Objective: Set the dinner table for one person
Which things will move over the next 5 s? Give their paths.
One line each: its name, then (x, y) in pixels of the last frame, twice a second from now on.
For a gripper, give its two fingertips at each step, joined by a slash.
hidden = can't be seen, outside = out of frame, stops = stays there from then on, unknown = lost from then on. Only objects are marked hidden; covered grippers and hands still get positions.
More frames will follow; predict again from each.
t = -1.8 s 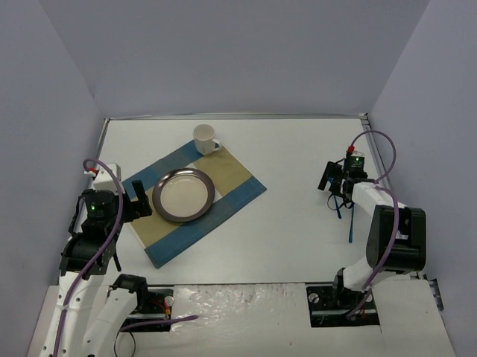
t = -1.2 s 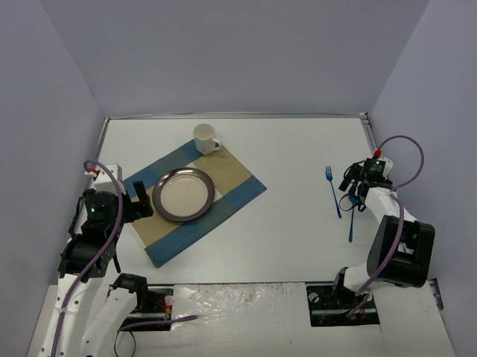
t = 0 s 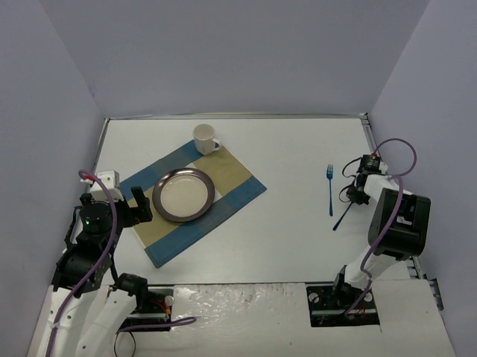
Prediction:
blue spoon: (348, 208) (344, 205) (286, 164) (243, 173) (235, 175) (233, 177) stops
right gripper: (352, 196)/(356, 199) (347, 191)/(350, 193) (282, 152)/(286, 152) (233, 161)/(237, 159) (225, 163)/(229, 161) (223, 165)/(226, 163) (220, 167)/(223, 165) (220, 167)/(223, 165) (219, 167)/(223, 165) (215, 169)/(225, 163) (245, 165)/(258, 161)

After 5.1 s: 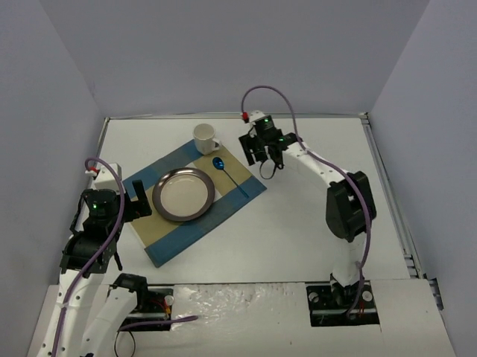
blue fork: hidden (329, 189) (329, 189) (329, 189) (324, 190) (309, 188) (278, 185) (252, 184) (239, 184) (237, 188) (238, 190)
left gripper: (118, 182)/(137, 181) (118, 182)/(137, 181) (118, 182)/(138, 181) (118, 182)/(138, 181) (118, 182)/(138, 181) (123, 181)/(143, 179) (137, 176)/(156, 174) (177, 173)/(196, 171) (219, 169)/(234, 168) (229, 164)/(240, 162) (234, 164)/(238, 162)
right gripper: (249, 164)/(263, 161) (319, 172)/(331, 173) (325, 170)/(335, 172) (321, 167)/(330, 170) (322, 169)/(326, 170) (312, 167)/(314, 169) (281, 159)/(282, 161) (253, 154)/(255, 157) (240, 153)/(242, 156) (238, 157)/(239, 159) (238, 158)/(239, 160)

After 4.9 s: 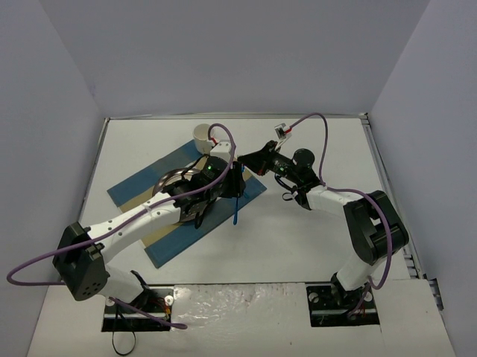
blue fork: (238, 190) (238, 190) (235, 190) (212, 200) (181, 210) (150, 220) (151, 225) stops
left gripper: (234, 164)/(238, 162) (236, 164)/(238, 163) (234, 167)/(236, 166) (211, 178)/(213, 178) (176, 192)/(179, 192) (139, 207)/(142, 205) (140, 211)/(143, 210) stops
right gripper: (238, 158)/(239, 160) (238, 158)/(239, 160) (235, 163)/(244, 169) (243, 164)/(255, 176) (253, 170)/(266, 185) (264, 177)/(276, 194) (260, 180)/(274, 198) stops

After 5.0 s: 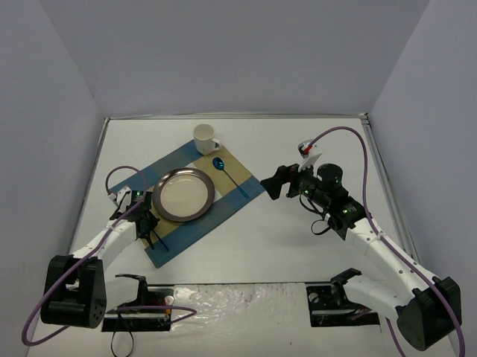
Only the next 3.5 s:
left gripper: (139, 214)/(142, 213) (139, 218)/(143, 216) (137, 220)/(146, 214) (119, 195)/(131, 185) (86, 201)/(100, 188) (59, 235)/(75, 222) (53, 243)/(69, 230) (51, 247)/(66, 234)
right gripper: (260, 181)/(274, 199) (260, 182)/(273, 200) (260, 182)/(273, 200) (275, 176)/(283, 196) (305, 173)/(307, 197) (331, 180)/(328, 206) (344, 182)/(338, 209) (350, 184)/(342, 210)

